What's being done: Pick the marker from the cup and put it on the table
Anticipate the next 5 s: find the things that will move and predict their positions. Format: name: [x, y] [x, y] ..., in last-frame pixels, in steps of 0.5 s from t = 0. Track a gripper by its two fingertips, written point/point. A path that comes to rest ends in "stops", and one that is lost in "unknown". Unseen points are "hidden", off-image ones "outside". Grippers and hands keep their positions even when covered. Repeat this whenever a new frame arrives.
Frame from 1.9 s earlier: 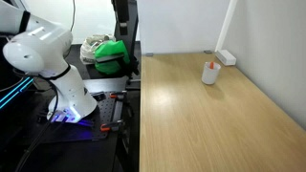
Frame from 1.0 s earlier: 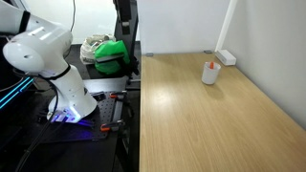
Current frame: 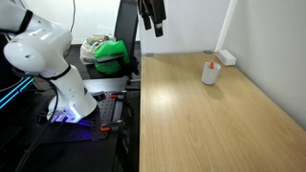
gripper: [161, 35]/[150, 29] [179, 40]/[162, 36] [187, 43]/[166, 40] [188, 45]/[168, 43] [192, 48]/[170, 47] [195, 45]/[175, 48] [195, 36]/[176, 41] [191, 31]/[174, 37] [191, 32]/[175, 38] [200, 28]/[183, 36] [202, 33]/[185, 40]

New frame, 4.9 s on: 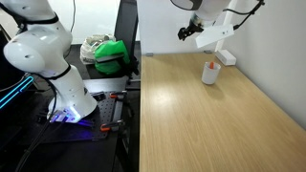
gripper: [201, 32]/[184, 39] [206, 36]/[189, 42] [213, 41]/[196, 47] [214, 45]/[198, 50] [217, 48]/[201, 52] [219, 52]/[205, 56] [217, 56]/[209, 58] [217, 59]/[209, 61] [214, 63]/[207, 64] stops

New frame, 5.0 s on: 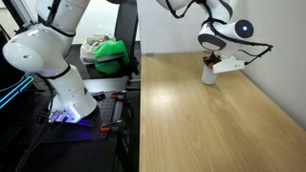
orange-capped marker: [211, 71] [211, 71] [211, 71] [211, 71] [212, 70] [212, 70] [212, 70] [213, 69] [215, 68] [216, 64] [218, 56]
gripper: [214, 63]/[208, 65] [216, 64]/[210, 65] [218, 66]/[211, 67] [217, 67]/[211, 68] [217, 67]/[212, 68] [218, 67]/[212, 68] [217, 67]/[212, 68] [215, 66]/[212, 67] [216, 65]/[214, 65] [218, 61]/[216, 61] [219, 51]/[217, 51]

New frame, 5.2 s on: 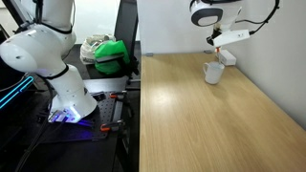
orange-capped marker: [219, 52] [220, 42] [225, 41] [222, 40] [224, 31] [228, 23] [225, 36] [223, 48] [224, 61] [224, 72] [224, 79]
gripper: [219, 46]/[217, 47] [221, 35]/[218, 36] [224, 33]/[221, 35] [221, 35]/[219, 37] [222, 20]/[220, 22] [229, 15]/[226, 17] [227, 30]/[224, 32] [225, 40]/[222, 42] [225, 50]/[222, 51] [228, 57]/[225, 57] [230, 66]/[227, 66]

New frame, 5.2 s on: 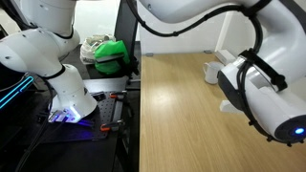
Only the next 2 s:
orange-capped marker: [223, 82] [226, 85] [224, 106] [224, 107] [223, 108]
gripper: [230, 70]/[227, 69] [229, 77]/[226, 77] [235, 78]/[221, 76] [241, 68]/[220, 67] [238, 59]/[217, 60]

